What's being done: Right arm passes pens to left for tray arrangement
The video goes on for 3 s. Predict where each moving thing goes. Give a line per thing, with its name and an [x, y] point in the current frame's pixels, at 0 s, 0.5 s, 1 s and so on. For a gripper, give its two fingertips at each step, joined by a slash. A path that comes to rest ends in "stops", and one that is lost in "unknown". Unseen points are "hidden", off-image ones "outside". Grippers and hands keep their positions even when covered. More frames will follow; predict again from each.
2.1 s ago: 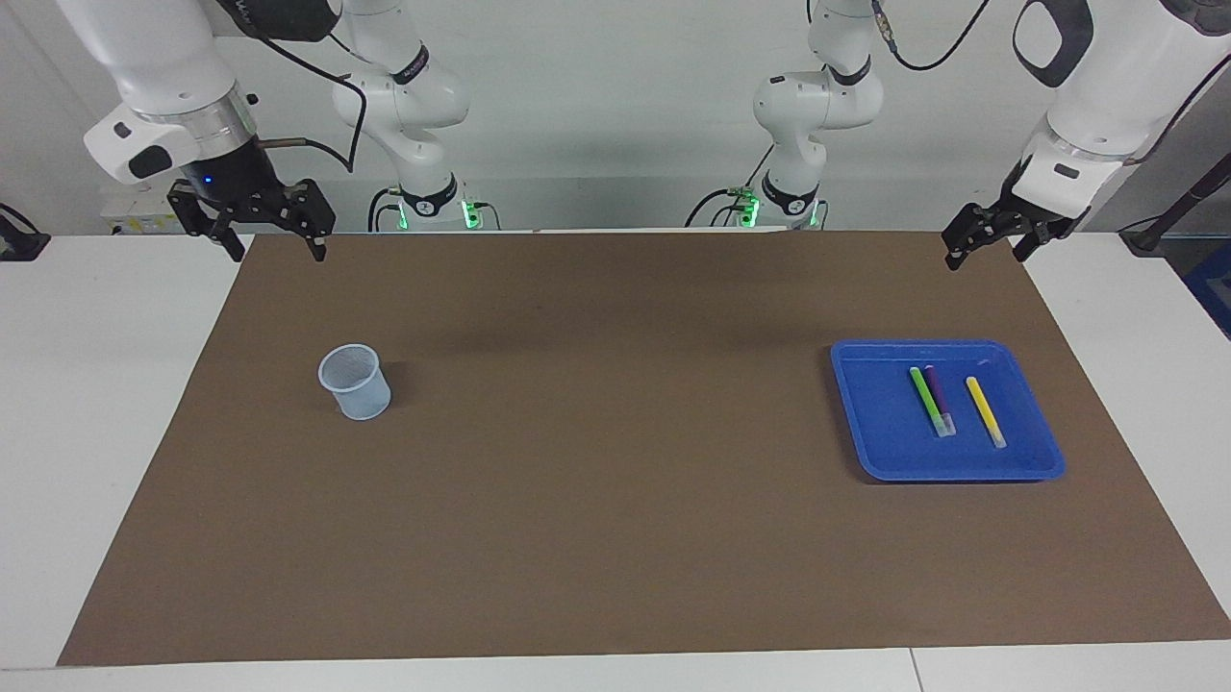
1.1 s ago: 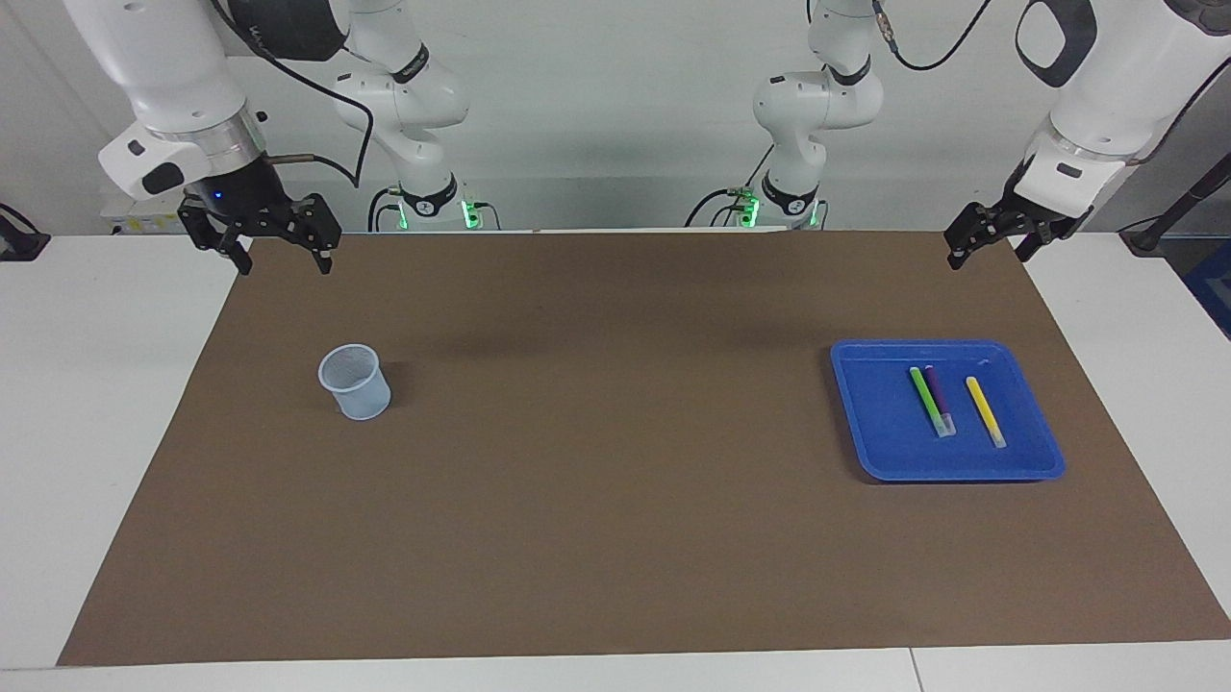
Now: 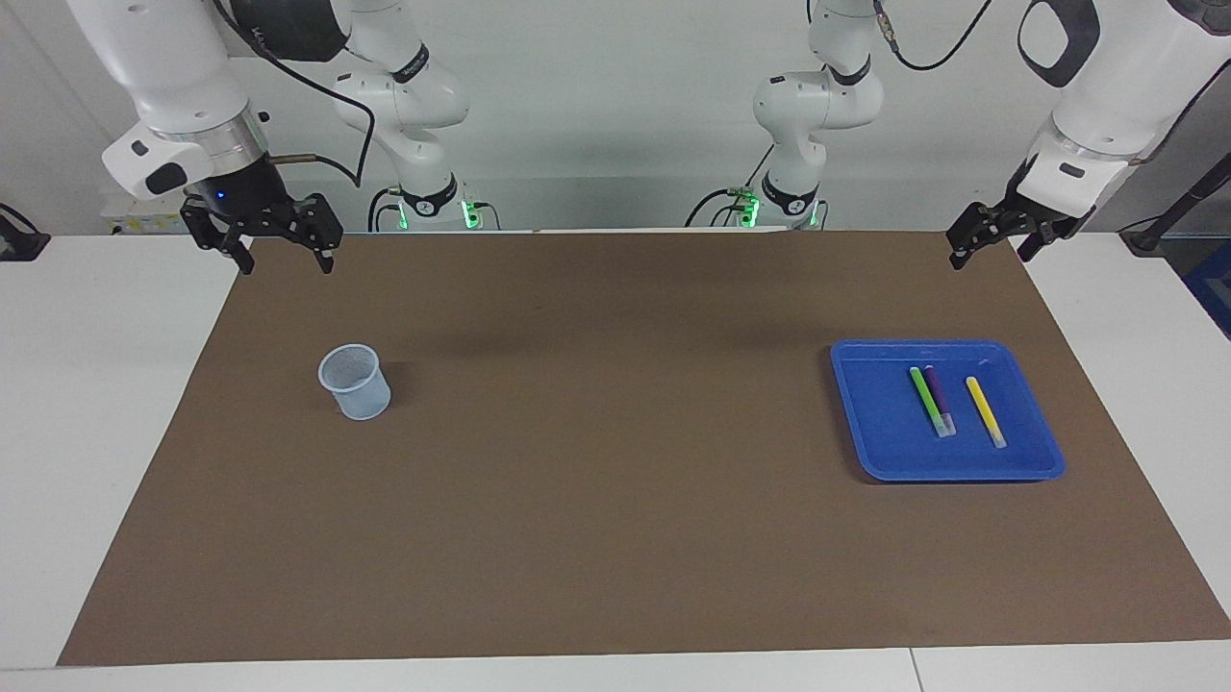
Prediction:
robot's left gripper: [960, 263]/[1023, 256] [960, 263]/[1023, 256] [960, 263]/[1023, 256] [957, 262]/[1020, 256] [947, 263]/[1010, 259] [927, 262]/[992, 262] [925, 262]/[990, 262]

